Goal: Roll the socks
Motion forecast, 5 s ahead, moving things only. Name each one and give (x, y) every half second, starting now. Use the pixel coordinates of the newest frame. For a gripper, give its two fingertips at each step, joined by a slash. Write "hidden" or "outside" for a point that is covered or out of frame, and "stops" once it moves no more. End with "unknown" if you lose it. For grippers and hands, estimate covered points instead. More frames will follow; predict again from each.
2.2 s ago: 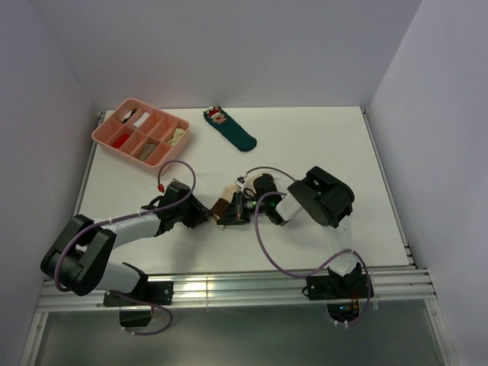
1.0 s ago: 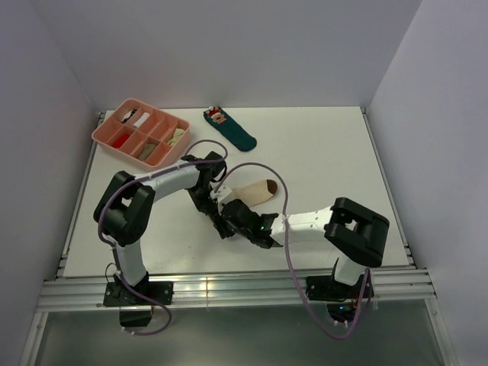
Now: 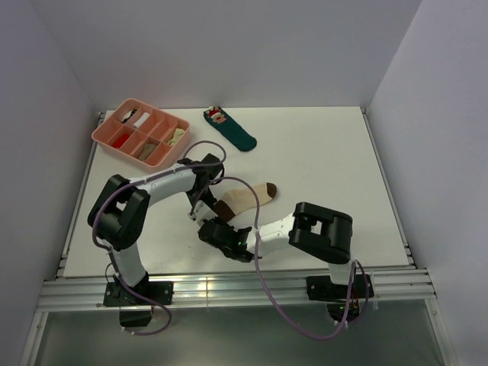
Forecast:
robot's left gripper: (205, 215)/(207, 214) (186, 212)/(195, 204) (191, 221)/(201, 210) (202, 219)/(210, 210) (209, 215)/(215, 209) (214, 211)/(214, 211) (207, 204)/(207, 204) (207, 207)/(207, 207) (206, 207)/(206, 207) (205, 210)/(207, 210) (198, 203)/(213, 192)
robot's right gripper: (214, 223)/(214, 223) (215, 222)/(215, 222) (218, 222)/(218, 222) (220, 223)/(220, 223) (220, 222)/(220, 222) (222, 221)/(224, 221) (228, 220)/(237, 216) (209, 222)/(219, 215) (211, 219)/(215, 217) (217, 222)/(218, 222) (221, 225)/(222, 225)

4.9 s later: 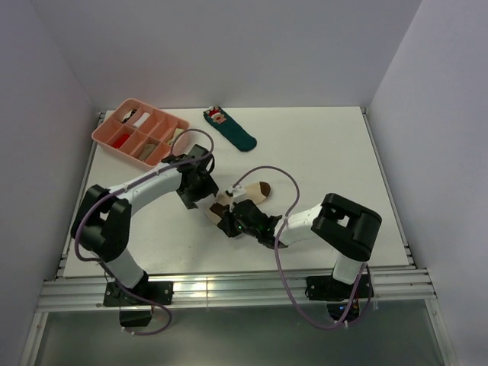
robot's left gripper: (198, 206)/(214, 196) (194, 214)/(210, 202) (197, 215)/(210, 205) (201, 217)/(211, 210) (206, 215)/(215, 208) (211, 211)/(211, 211) (204, 205)/(204, 205) (203, 206)/(203, 206) (203, 206)/(203, 206) (195, 207)/(206, 205) (184, 194)/(201, 183)
robot's right gripper: (220, 225)/(221, 225) (223, 225)/(223, 225) (224, 225)/(225, 225) (224, 225)/(224, 225) (224, 225)/(224, 225) (225, 223)/(225, 223) (226, 214)/(235, 211) (208, 224)/(218, 216) (206, 226)/(213, 219) (211, 222)/(211, 222) (215, 221)/(215, 221)

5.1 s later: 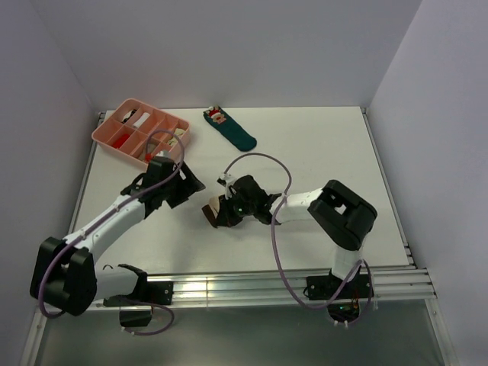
robot's left gripper: (188, 198)/(204, 186) (194, 214)/(206, 203) (197, 218)/(206, 208) (202, 211)/(202, 211) (196, 209)/(196, 209) (196, 211)/(196, 211) (196, 212)/(196, 212) (192, 212)/(199, 209) (182, 205)/(198, 193) (192, 220)/(204, 207) (200, 216)/(210, 206)
robot's right gripper: (215, 223)/(215, 223) (213, 226)/(213, 226) (210, 225)/(210, 225) (210, 225)/(210, 225) (214, 213)/(224, 208) (198, 226)/(208, 215) (195, 227)/(202, 218) (202, 222)/(202, 222) (209, 221)/(209, 221) stops

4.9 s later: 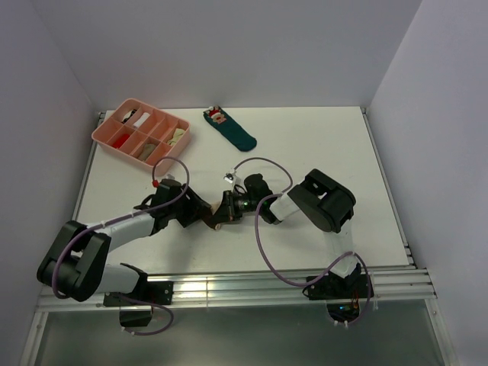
beige sock with brown toe: (225, 210) (225, 212) (225, 214) (225, 216) (226, 217) (226, 217) (227, 217) (232, 216) (237, 216) stops
robot's left gripper: (199, 217)/(209, 206) (205, 211)/(205, 211) (203, 210)/(204, 210) (202, 212)/(202, 212) (201, 213)/(202, 212) (202, 213)/(202, 213) (201, 213)/(202, 213) (207, 217)/(210, 216) (200, 211)/(216, 200) (203, 220)/(217, 211) (211, 222)/(223, 216)
robot's right gripper: (211, 222)/(211, 222) (211, 221)/(213, 221) (219, 213)/(228, 210) (208, 223)/(219, 215) (204, 229)/(215, 221) (204, 230)/(213, 224) (206, 228)/(210, 226) (223, 228)/(223, 228) (230, 230)/(231, 230) stops

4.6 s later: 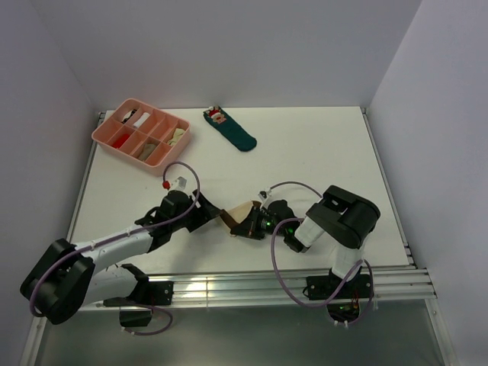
beige sock with brown toe: (240, 216) (240, 216) (240, 217) (236, 215) (231, 212) (229, 210) (228, 208) (226, 207) stops
robot's left gripper: (208, 219)/(221, 211) (211, 222)/(223, 216) (219, 218)/(225, 215) (216, 211)/(219, 210) (208, 210)/(211, 209) (205, 206)/(208, 205) stops
robot's right gripper: (233, 232)/(233, 232) (232, 232)/(232, 233) (231, 233)/(232, 233) (235, 228)/(240, 229) (242, 207)/(248, 208) (243, 201)/(245, 201) (239, 195)/(241, 195) (238, 198)/(246, 198) (217, 208)/(227, 204) (208, 219)/(219, 213) (211, 216)/(217, 213)

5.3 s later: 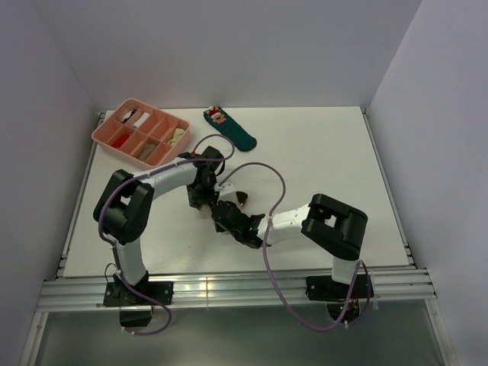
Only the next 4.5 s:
beige sock with brown toe: (225, 204) (227, 207) (228, 207) (229, 206) (230, 205) stops
robot's left gripper: (200, 208)/(213, 206) (193, 197)/(211, 187) (194, 214)/(207, 206) (203, 216)/(214, 209) (212, 209)/(214, 208) (215, 204)/(216, 203) (219, 200)/(219, 200) (219, 201)/(219, 201) (218, 200)/(219, 200) (207, 200)/(228, 193)
robot's right gripper: (217, 216)/(217, 216) (225, 216)/(225, 216) (225, 217)/(225, 217) (224, 217)/(224, 217) (224, 216)/(224, 216) (231, 210)/(239, 211) (228, 213)/(241, 208) (218, 218)/(231, 210) (226, 212)/(226, 212) (226, 217)/(227, 217)

